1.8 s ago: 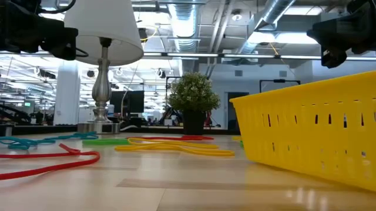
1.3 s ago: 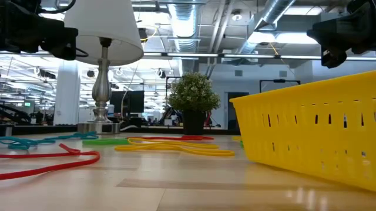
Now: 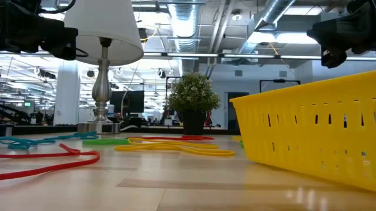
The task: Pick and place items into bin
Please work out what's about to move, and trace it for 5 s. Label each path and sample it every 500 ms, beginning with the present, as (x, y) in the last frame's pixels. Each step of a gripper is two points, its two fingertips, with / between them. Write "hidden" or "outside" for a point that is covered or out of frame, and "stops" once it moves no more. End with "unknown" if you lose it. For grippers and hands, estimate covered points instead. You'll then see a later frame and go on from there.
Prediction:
robot's left gripper: (75, 32)/(63, 26) (80, 33)/(69, 29) outside (109, 7)/(108, 5) (125, 44)/(126, 44) (123, 52)/(122, 50) (95, 87)/(93, 83) (78, 121)/(78, 119) (48, 138)/(48, 137) (54, 139)/(54, 139) (57, 145)/(57, 145)

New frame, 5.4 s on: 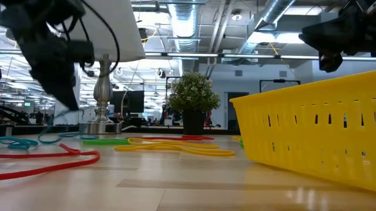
teal rubber band: (66, 128) hidden hidden hidden (332, 103) (329, 159) stops
robot's left gripper: (78, 109)/(78, 109) (109, 51)/(109, 51) outside outside (326, 59)/(327, 54) (258, 30)/(252, 13) outside (108, 6)/(106, 0) (108, 10)/(106, 5) stops
robot's right gripper: (303, 32)/(300, 37) (296, 37)/(294, 41) (292, 41)/(291, 46) (290, 52)/(289, 56) (290, 56)/(289, 59) (302, 47)/(298, 56) (347, 108)/(343, 116) (367, 149)/(362, 150) (350, 145)/(347, 146) (348, 152)/(346, 152) (309, 83)/(309, 83)

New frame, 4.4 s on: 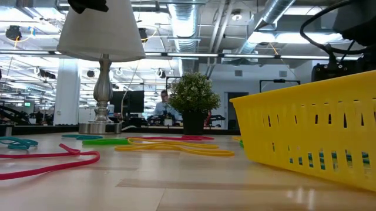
teal rubber band: hidden hidden (317, 40) (313, 124) (311, 158) stops
teal rubber band: (16, 143) (16, 143) (16, 143) (16, 143) (16, 143) (16, 143) (16, 143) (16, 143) (18, 142) (19, 141) (127, 78)
robot's left gripper: (108, 10)/(106, 5) (109, 9)/(107, 4) (108, 10)/(106, 4) (104, 16)/(102, 11) (77, 31)/(70, 22) (40, 100)/(24, 93) (12, 138)/outside (18, 136)/outside (11, 149)/outside (16, 144)/(12, 144) (168, 10)/(168, 10)
robot's right gripper: (347, 153)/(344, 152) (323, 112)/(323, 112) (305, 33)/(305, 33) (332, 75)/(326, 80) (278, 29)/(267, 45) (237, 47)/(232, 57) (227, 53)/(224, 63) (227, 54)/(224, 63) (227, 54)/(225, 63) (226, 54)/(223, 63) (250, 2)/(248, 18)

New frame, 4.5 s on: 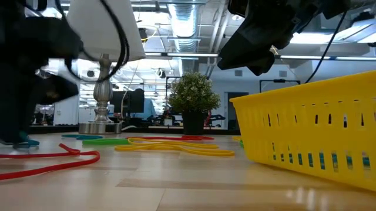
teal rubber band: (19, 141) (127, 78) (235, 15) (335, 71) (343, 154) (342, 161) stops
robot's left gripper: (16, 144)/(12, 144) (168, 10)/(168, 10) outside (335, 50)/(337, 49) (370, 41)/outside outside outside outside outside outside outside
robot's right gripper: (226, 54)/(223, 63) (250, 2)/(248, 18) outside (265, 1)/(264, 12) (280, 4)/(277, 17) outside/(309, 1) (307, 3)/(300, 18) (314, 20)/(304, 34) stops

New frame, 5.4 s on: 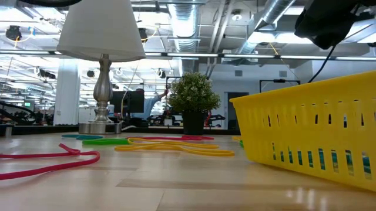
teal rubber band: hidden hidden hidden (267, 44) (306, 46) (308, 133) (305, 155) stops
robot's left gripper: outside outside outside outside (304, 1)/(304, 1) (301, 35)/(316, 24) (163, 21)/(169, 18) (68, 84)/(70, 88) (76, 119)/(78, 122) (86, 131)/(88, 133) (90, 136)/(92, 137)
robot's right gripper: (312, 17)/(303, 32) (312, 16)/(303, 31) (309, 18)/(300, 33) outside outside outside outside outside outside outside outside

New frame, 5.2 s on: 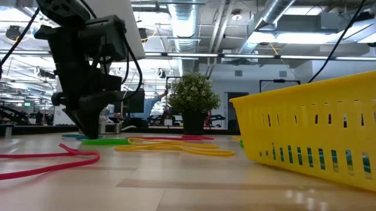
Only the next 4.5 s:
teal rubber band: (82, 137) (102, 126) hidden hidden (323, 97) (329, 157) stops
robot's left gripper: (90, 142)/(92, 143) (100, 138)/(100, 138) outside outside (327, 68)/(330, 67) (316, 65)/(340, 53) (322, 61)/(345, 48) (323, 60)/(344, 48) (323, 60)/(344, 48) outside

